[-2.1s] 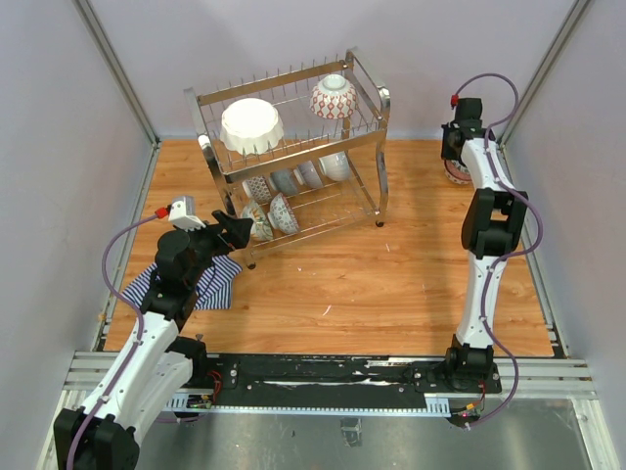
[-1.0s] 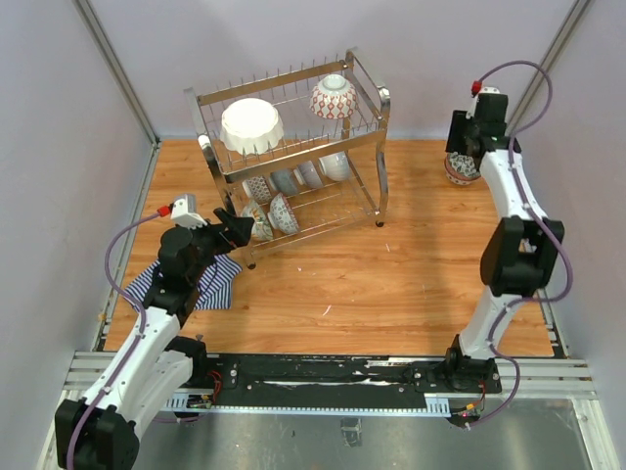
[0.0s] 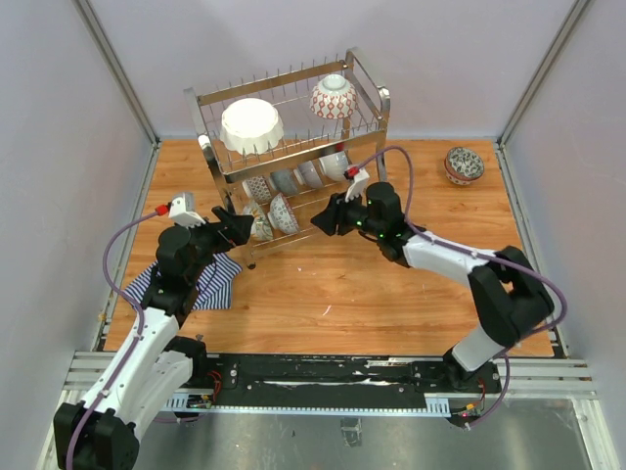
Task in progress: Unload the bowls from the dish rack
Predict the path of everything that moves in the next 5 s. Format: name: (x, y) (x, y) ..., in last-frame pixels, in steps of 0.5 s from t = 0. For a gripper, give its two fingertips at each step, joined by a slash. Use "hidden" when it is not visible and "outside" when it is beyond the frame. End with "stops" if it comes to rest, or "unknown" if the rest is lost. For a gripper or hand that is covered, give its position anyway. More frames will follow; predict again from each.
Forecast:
bowl with red patterned interior: (283, 213) (283, 213) (282, 213) (281, 213) (280, 213) (291, 212) (324, 210) (357, 209) hidden (479, 149) (480, 143)
robot's left gripper: (225, 223)/(251, 216) (224, 224)/(249, 217) (224, 225)/(250, 218) (224, 227)/(250, 220) (223, 228)/(249, 221) stops
robot's right gripper: (312, 220)/(320, 215) (287, 213)/(293, 210) (282, 212)/(286, 211) (279, 215)/(279, 215) (278, 213)/(279, 213) (275, 207)/(275, 207) (286, 213)/(286, 213) (333, 217)/(334, 216) (444, 194)/(445, 194) (462, 151)/(463, 152) (464, 133)/(465, 133)

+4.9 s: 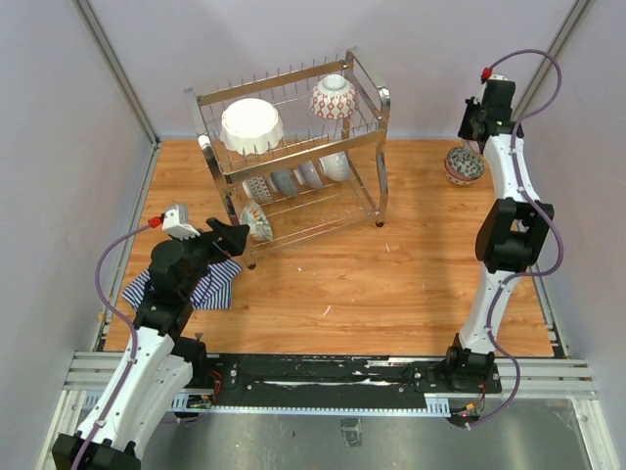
bowl with red patterned interior: (480, 142) (475, 149) (470, 155) (466, 160) stops
robot's right gripper: (464, 130)/(465, 130) (456, 145)/(457, 145) (454, 149)/(455, 149) (454, 149)/(455, 150) (452, 151)/(455, 152) (450, 150)/(456, 151) (453, 135)/(467, 138) (360, 199)/(373, 195) (291, 229)/(300, 224) (260, 224)/(267, 219) (253, 231)/(257, 228)

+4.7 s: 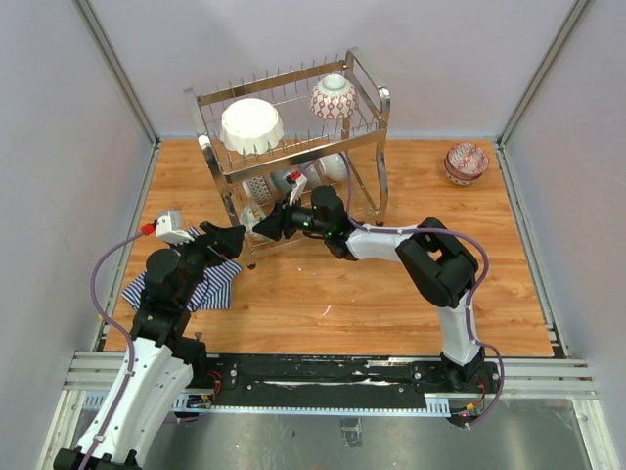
bowl with orange flower pattern: (256, 221) (256, 221) (256, 222) (255, 222) (252, 219) (253, 216) (268, 214) (318, 202) (404, 181) (464, 155) (474, 146)
robot's right gripper: (254, 229)/(260, 224) (252, 230)/(255, 228) (252, 226)/(253, 225) (252, 222)/(253, 222) (253, 217)/(253, 217) (252, 213)/(252, 212) (266, 208)/(267, 208) (312, 204)/(312, 204) (385, 197)/(386, 197) (455, 151)/(457, 151) (453, 128)/(454, 128)

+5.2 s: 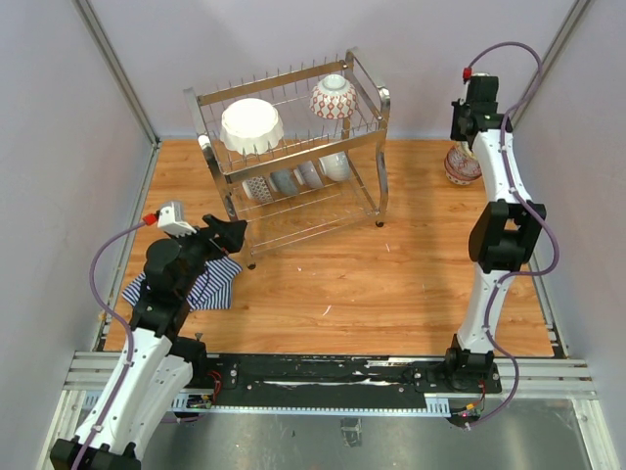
bowl with orange flower pattern: (474, 145) (472, 151) (471, 156) (469, 158) (469, 158) hidden hidden hidden (469, 158) stops
robot's left gripper: (217, 227)/(244, 220) (220, 226)/(246, 219) (220, 224)/(247, 217) (221, 224)/(247, 217) (221, 225)/(247, 218) (222, 225)/(247, 217) (220, 222)/(246, 213) (221, 223)/(247, 214) (222, 223)/(248, 213) (222, 215)/(249, 204) (221, 210)/(247, 200)
robot's right gripper: (460, 134)/(461, 134) (462, 142)/(463, 142) (459, 148)/(460, 148) (455, 149)/(457, 149) (450, 147)/(463, 146) (431, 145)/(448, 144) (407, 167)/(427, 166) (403, 171)/(423, 170) (404, 166)/(423, 167) (389, 167)/(406, 167) (386, 136)/(395, 136)

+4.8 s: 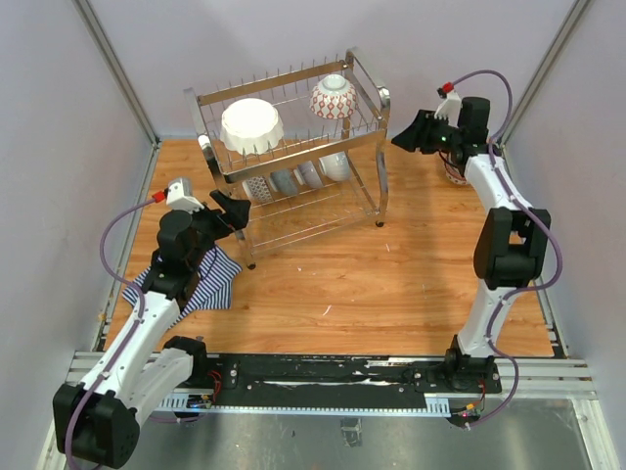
small plain white bowl: (335, 164) (335, 164) (335, 164) (335, 164) (335, 164) (335, 164) (334, 164) (333, 164) (334, 158) (349, 144) (379, 141)
robot's right gripper: (392, 141)/(403, 141) (380, 138)/(385, 139) (353, 147)/(357, 149) (344, 157)/(347, 158) (340, 157)/(341, 158) (340, 157)/(340, 157) (339, 156)/(339, 156) (339, 153)/(339, 154) (340, 145)/(340, 145) (345, 141)/(345, 141) (382, 117)/(382, 117)

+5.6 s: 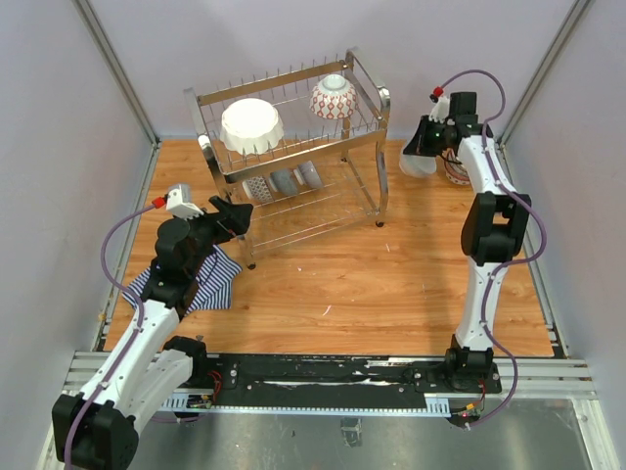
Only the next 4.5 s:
robot's right gripper: (404, 152)/(405, 152) (401, 155)/(402, 155) (401, 163)/(402, 163) (393, 166)/(398, 165) (389, 161)/(400, 159) (387, 132)/(396, 131) (366, 137)/(370, 137) (349, 139)/(351, 139) (338, 151)/(340, 151) (333, 154)/(334, 155)

